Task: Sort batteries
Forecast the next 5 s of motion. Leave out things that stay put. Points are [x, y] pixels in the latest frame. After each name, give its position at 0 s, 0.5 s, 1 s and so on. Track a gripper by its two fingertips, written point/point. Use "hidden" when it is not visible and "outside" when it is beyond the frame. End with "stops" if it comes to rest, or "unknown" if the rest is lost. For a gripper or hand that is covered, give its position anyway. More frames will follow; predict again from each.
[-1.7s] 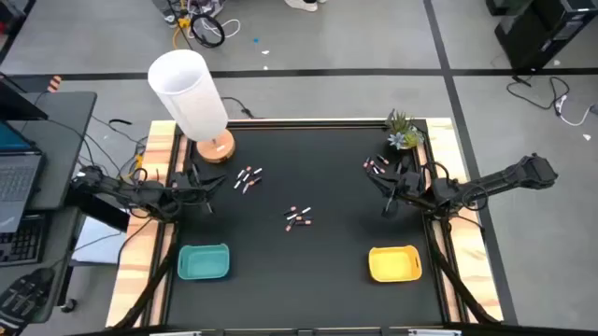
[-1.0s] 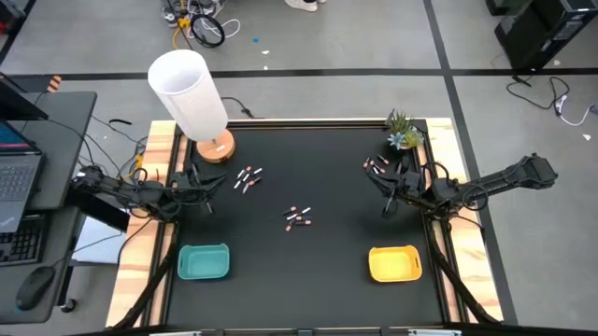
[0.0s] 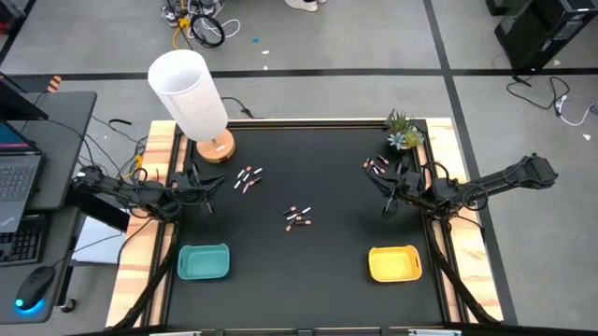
right gripper: [366, 174]/[369, 171] [366, 174]/[369, 171] [366, 174]/[369, 171] [368, 171]/[371, 169] [372, 167]/[375, 164] [371, 168]/[373, 165] [362, 177]/[364, 172] [352, 187]/[353, 181] [349, 181]/[349, 175] [356, 168]/[358, 162] [360, 166]/[367, 161]

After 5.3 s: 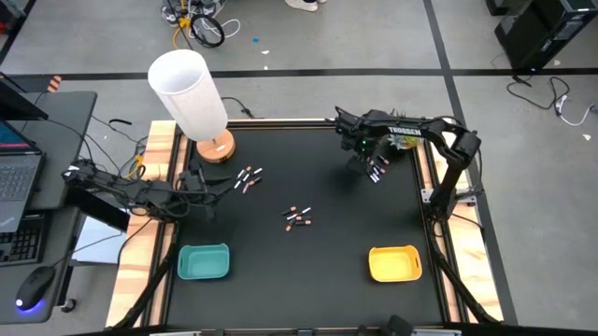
right gripper: [362, 163]/[370, 161] [362, 162]/[371, 162] [362, 161]/[371, 164] [362, 161]/[371, 164] [363, 162]/[371, 164] [363, 162]/[370, 164] [363, 166]/[369, 168] [363, 172]/[368, 174] [361, 175]/[367, 177] [359, 177]/[364, 179] [362, 202]/[367, 203]

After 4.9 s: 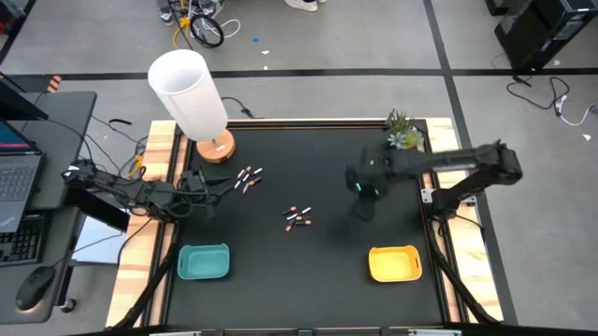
left gripper: [231, 177]/[234, 188] [230, 174]/[233, 185] [230, 173]/[233, 183] [230, 173]/[233, 183] [231, 174]/[234, 183] [231, 174]/[234, 183] [229, 171]/[232, 180] [229, 170]/[232, 178] [238, 176]/[240, 184] [242, 178]/[243, 187] [243, 179]/[243, 188]
right gripper: [360, 193]/[365, 194] [370, 238]/[375, 237] [377, 264]/[382, 261] [380, 262]/[386, 258] [383, 261]/[391, 255] [370, 223]/[378, 219] [363, 179]/[371, 178] [356, 166]/[365, 168] [329, 192]/[337, 194] [307, 204]/[315, 209] [301, 207]/[308, 213]

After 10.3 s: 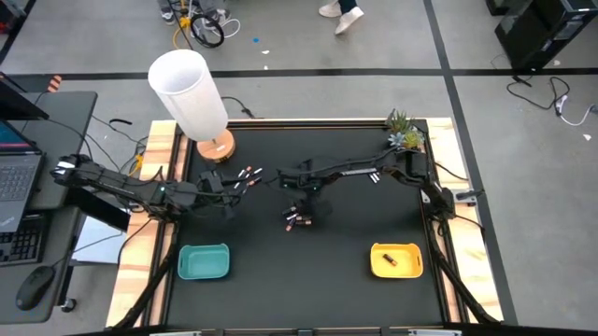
black and silver battery: [301, 204] [282, 187] [271, 187] [268, 189] [268, 189] [267, 190] hidden hidden hidden hidden hidden
left gripper: [245, 178]/[245, 189] [255, 179]/[256, 191] [266, 182]/[267, 196] [269, 184]/[272, 196] [270, 188]/[271, 192] [270, 189]/[270, 192] [234, 231]/[232, 233] [218, 254]/[215, 256] [218, 255]/[214, 257] [220, 256]/[214, 260] [225, 247]/[215, 253]
right gripper: [299, 203]/[302, 207] [280, 186]/[281, 190] [269, 185]/[269, 189] [268, 188]/[268, 191] [269, 188]/[269, 191] [278, 183]/[278, 197] [296, 190]/[296, 206] [307, 176]/[305, 190] [311, 171]/[309, 185] stops

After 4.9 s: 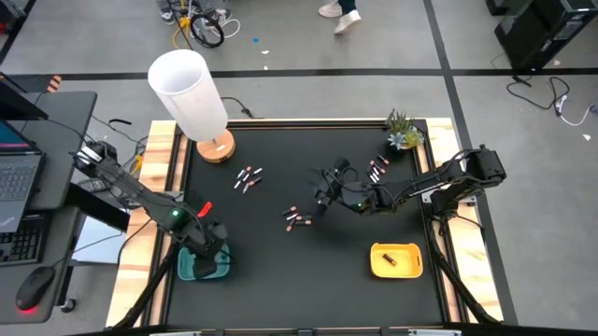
black and copper battery: [255, 181] [255, 181] [255, 181] [255, 181] [255, 181] [256, 181] [260, 184] [266, 188] [271, 192] [276, 196] [278, 198]
left gripper: [221, 256]/[211, 261] [237, 214]/[232, 222] [243, 202]/[237, 210] [249, 190]/[242, 198] [252, 184]/[244, 190] [251, 187]/[242, 189] [250, 187]/[245, 189] [247, 192]/[243, 195] [225, 227]/[221, 230] [219, 247]/[216, 250] [221, 249]/[217, 252]
right gripper: [312, 170]/[309, 184] [315, 177]/[312, 191] [316, 174]/[314, 187] [318, 170]/[316, 182] [320, 168]/[318, 179] stops

